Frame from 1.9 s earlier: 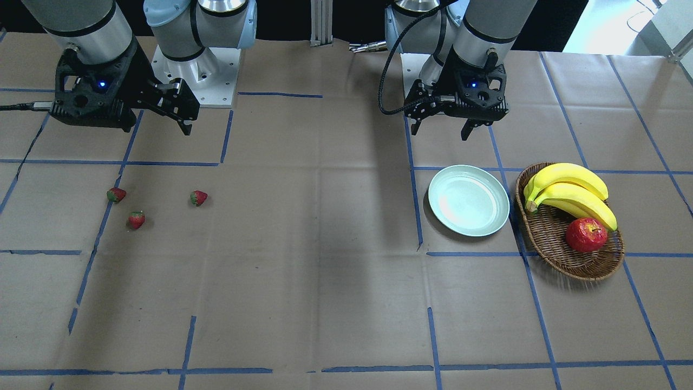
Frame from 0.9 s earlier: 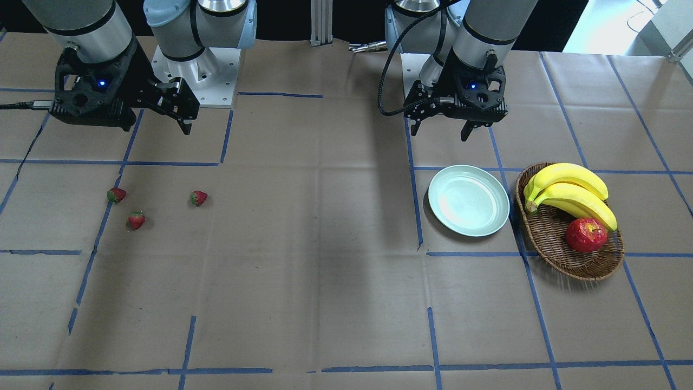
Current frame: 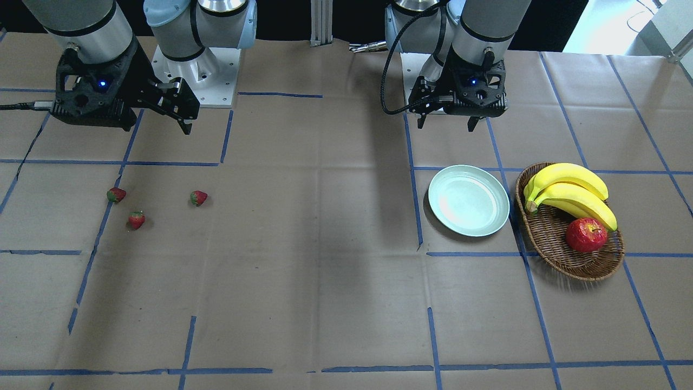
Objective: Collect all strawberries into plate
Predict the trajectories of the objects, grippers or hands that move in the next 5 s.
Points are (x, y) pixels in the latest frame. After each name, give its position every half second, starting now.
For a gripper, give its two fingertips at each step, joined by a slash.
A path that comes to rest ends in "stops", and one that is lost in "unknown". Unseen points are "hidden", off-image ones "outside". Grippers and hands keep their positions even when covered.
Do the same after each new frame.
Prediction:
red strawberry: (198, 198) (198, 198) (198, 198) (198, 198) (198, 198) (198, 198) (198, 198) (198, 198) (198, 198) (222, 206) (257, 213)
robot's right gripper: (187, 130)/(133, 127) (188, 130)/(135, 127) (185, 138)/(134, 134) (196, 165)/(151, 161) (204, 179)/(164, 177) (210, 186)/(172, 183) (213, 195)/(180, 192) (215, 196)/(184, 193) (207, 197)/(194, 196) (205, 203)/(191, 202) (268, 214)/(253, 214)

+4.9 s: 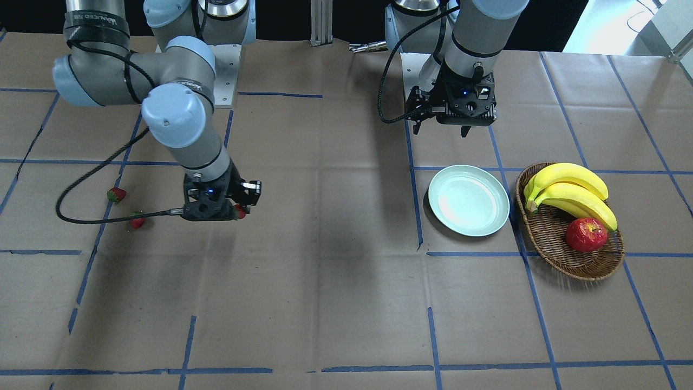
red strawberry: (239, 211) (303, 219) (314, 224) (317, 228) (317, 229) (317, 229) (317, 229) hidden hidden hidden hidden
robot's left gripper: (460, 135)/(417, 132) (457, 138)/(415, 136) (456, 142)/(414, 140) (455, 143)/(413, 141) (449, 160)/(408, 157) (412, 192)/(372, 190) (366, 224)/(327, 220) (339, 236)/(301, 230) (341, 225)/(305, 220) (335, 227)/(308, 224) (328, 226)/(315, 225)
robot's right gripper: (246, 210)/(231, 210) (316, 221)/(302, 220) (326, 222)/(312, 222) (323, 217)/(285, 215) (220, 208)/(177, 206) (154, 212)/(112, 212) (162, 220)/(123, 220) (157, 223)/(125, 223) (156, 216)/(132, 216) (144, 218)/(131, 218) (134, 214)/(120, 214)

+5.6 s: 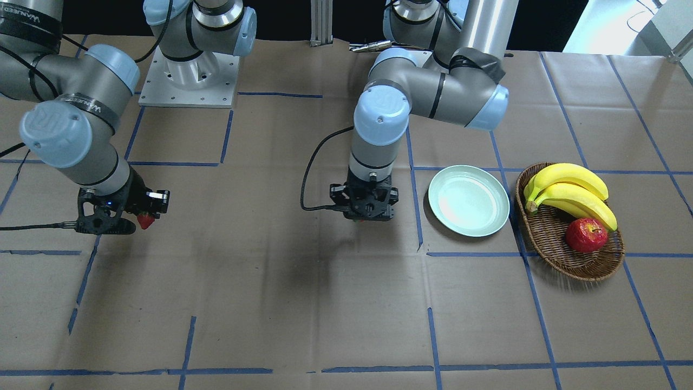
red strawberry: (145, 220) (218, 225) (292, 230) (334, 231) (335, 228) (336, 225) (336, 224) (336, 224) (336, 224) (336, 224) hidden
robot's left gripper: (364, 216)/(351, 215) (436, 194)/(423, 193) (472, 191)/(460, 189) (481, 201)/(469, 199) (490, 201)/(466, 198) (485, 198)/(448, 195) (422, 202)/(384, 200) (367, 222)/(330, 218) (358, 225)/(322, 221) (353, 224)/(320, 220) (346, 222)/(328, 221)
robot's right gripper: (159, 215)/(145, 215) (236, 219)/(222, 218) (327, 234)/(314, 232) (337, 231)/(324, 230) (337, 215)/(299, 211) (258, 188)/(217, 188) (161, 169)/(119, 170) (134, 175)/(92, 176) (131, 195)/(90, 197) (131, 197)/(93, 199) (138, 193)/(103, 195)

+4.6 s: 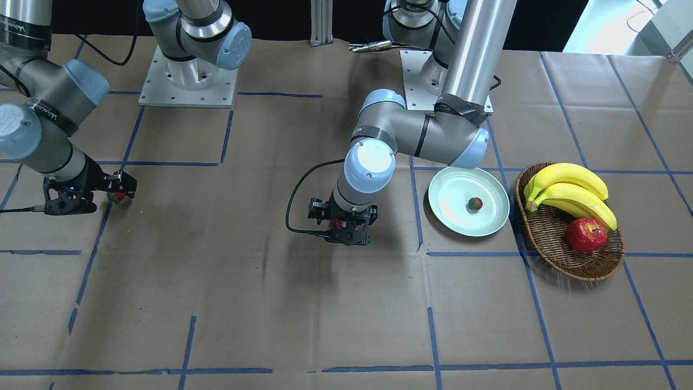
red strawberry: (336, 224) hidden hidden hidden hidden (458, 206) (453, 217) stops
red strawberry: (116, 195) (116, 195) (122, 198) (143, 207) (163, 216) (175, 221) hidden hidden hidden (313, 232) (313, 232)
robot's left gripper: (353, 224)/(320, 220) (344, 222)/(330, 221) (371, 219)/(358, 218) (447, 197)/(434, 195) (466, 196)/(454, 195) (473, 197)/(452, 195) (486, 199)/(450, 195) (483, 203)/(447, 199) (477, 203)/(440, 199) (458, 198)/(420, 194) (404, 203)/(365, 201)
robot's right gripper: (133, 196)/(95, 198) (137, 193)/(103, 195) (126, 195)/(113, 196) (105, 197)/(90, 198) (136, 212)/(120, 213) (230, 226)/(215, 227) (301, 220)/(287, 221) (323, 217)/(309, 218) (332, 216)/(301, 217) (303, 214)/(263, 216) (218, 187)/(172, 186)

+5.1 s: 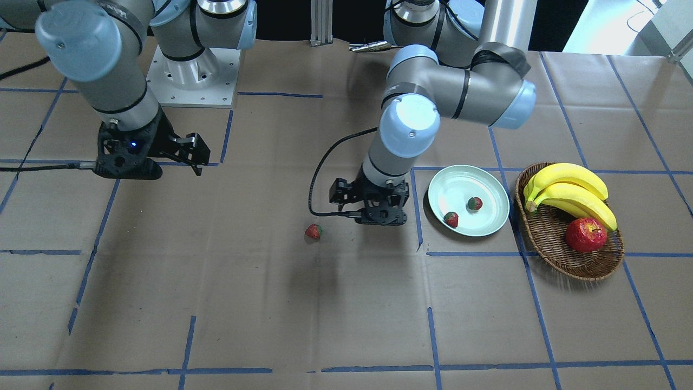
red strawberry: (313, 232) (314, 234) (314, 235) hidden hidden hidden (459, 182) stops
robot's left gripper: (383, 209)/(344, 206) (338, 228)/(300, 226) (334, 230)/(299, 229) (324, 230)/(308, 230) (359, 222)/(343, 221) (444, 193)/(429, 191) (467, 185)/(452, 183) (470, 184)/(448, 181) (494, 175)/(456, 170) (485, 135)/(439, 131) (463, 121)/(416, 113)
robot's right gripper: (201, 173)/(154, 171) (179, 126)/(127, 124) (192, 119)/(138, 119) (191, 123)/(137, 122) (187, 128)/(133, 127) stops

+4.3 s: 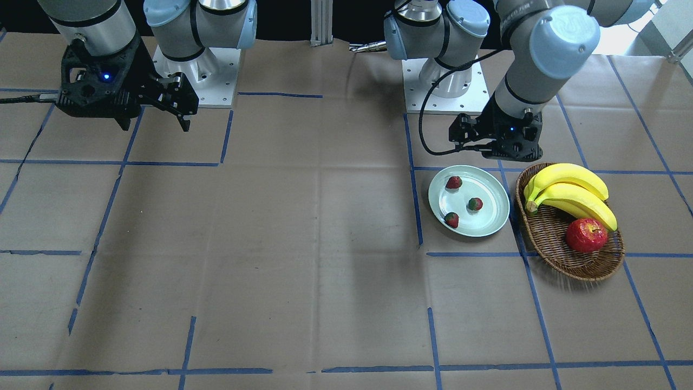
robot's left gripper: (498, 152)/(456, 148) (466, 120)/(418, 114) (464, 130)/(416, 120) (468, 131)/(419, 125) (475, 128)/(427, 125) stops

